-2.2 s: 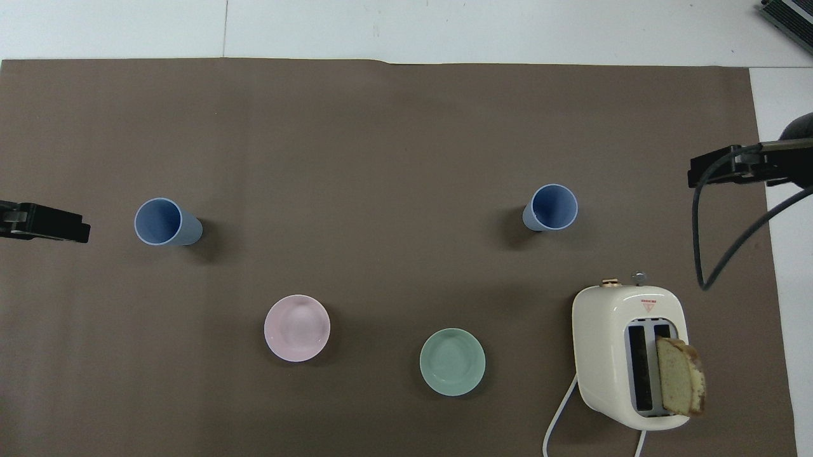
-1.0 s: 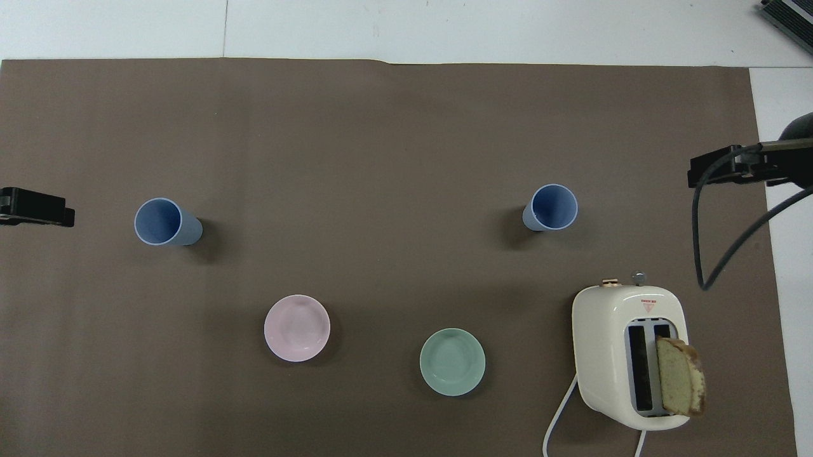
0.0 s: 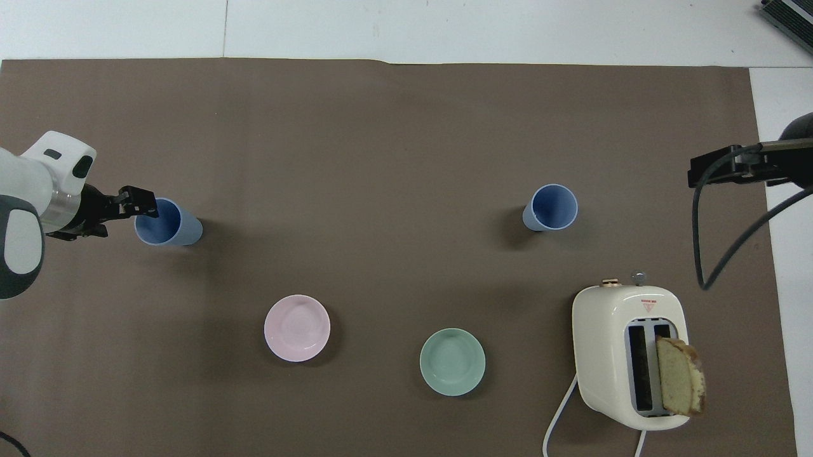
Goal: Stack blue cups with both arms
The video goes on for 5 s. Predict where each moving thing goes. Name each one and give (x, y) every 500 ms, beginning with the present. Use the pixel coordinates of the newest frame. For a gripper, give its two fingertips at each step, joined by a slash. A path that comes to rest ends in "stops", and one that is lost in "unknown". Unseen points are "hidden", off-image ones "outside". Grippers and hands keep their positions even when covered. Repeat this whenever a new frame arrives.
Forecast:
blue cup: (166, 222) (166, 222) (164, 214) (182, 189) (249, 182) (339, 197) (379, 210) (381, 217) stops
robot's left gripper: (151, 209)/(105, 228) (160, 220)/(119, 237) (146, 225)/(144, 226) (127, 191)/(125, 192) (222, 189)/(219, 190) (324, 203)/(322, 204) (356, 213)/(354, 214) (358, 219)/(356, 219) (367, 211)/(337, 222) (279, 190)/(227, 203) (203, 207)/(144, 210)
robot's right gripper: (768, 177)/(694, 179) (768, 177)/(694, 179) (768, 177)/(694, 179) (768, 177)/(694, 179) (768, 177)/(694, 179) (768, 177)/(694, 179) (768, 177)/(694, 179) (768, 177)/(694, 179) (768, 177)/(694, 179) (732, 176)/(665, 177) (666, 182)/(611, 184)

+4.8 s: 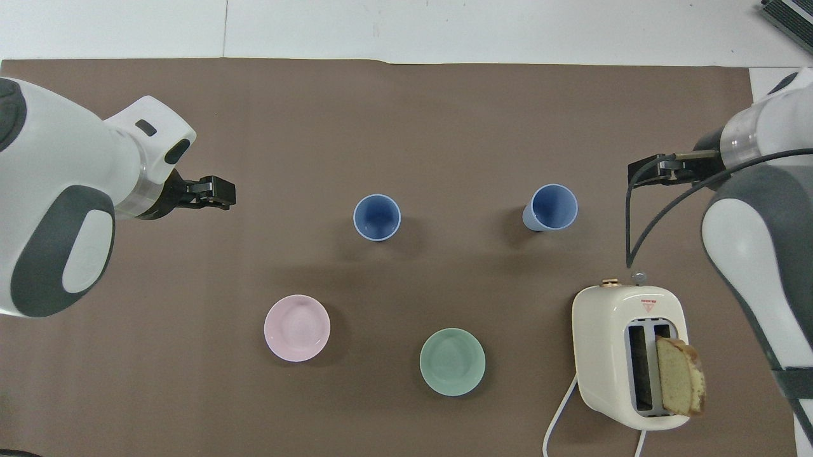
blue cup: (550, 208) (550, 208) (550, 208) (550, 208) (547, 206) (527, 186) (452, 180) (386, 195) (374, 207) stops
robot's left gripper: (221, 200)/(163, 207) (162, 217)/(100, 214) (99, 224)/(28, 220) (94, 228)/(22, 224) (79, 234)/(5, 231) (71, 235)/outside (68, 236)/outside (72, 239)/outside stops
robot's right gripper: (691, 181)/(632, 182) (626, 184)/(575, 188) (607, 199)/(560, 203) (594, 205)/(560, 209) (572, 208)/(570, 208) (562, 183)/(559, 184) (467, 182)/(464, 182) (417, 193)/(413, 194) (401, 206)/(398, 207) stops

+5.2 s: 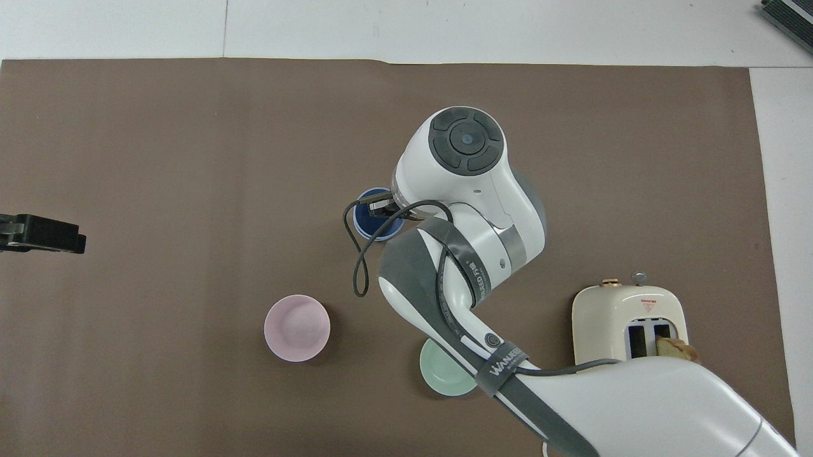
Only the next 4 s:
robot's right gripper: (403, 212)/(400, 213) (406, 217)/(403, 217) (411, 214)/(399, 216) (439, 198)/(403, 204) (539, 163)/(481, 167) (613, 158)/(550, 157) (710, 158)/(639, 157) (778, 153)/(703, 153) (798, 160)/(719, 160)

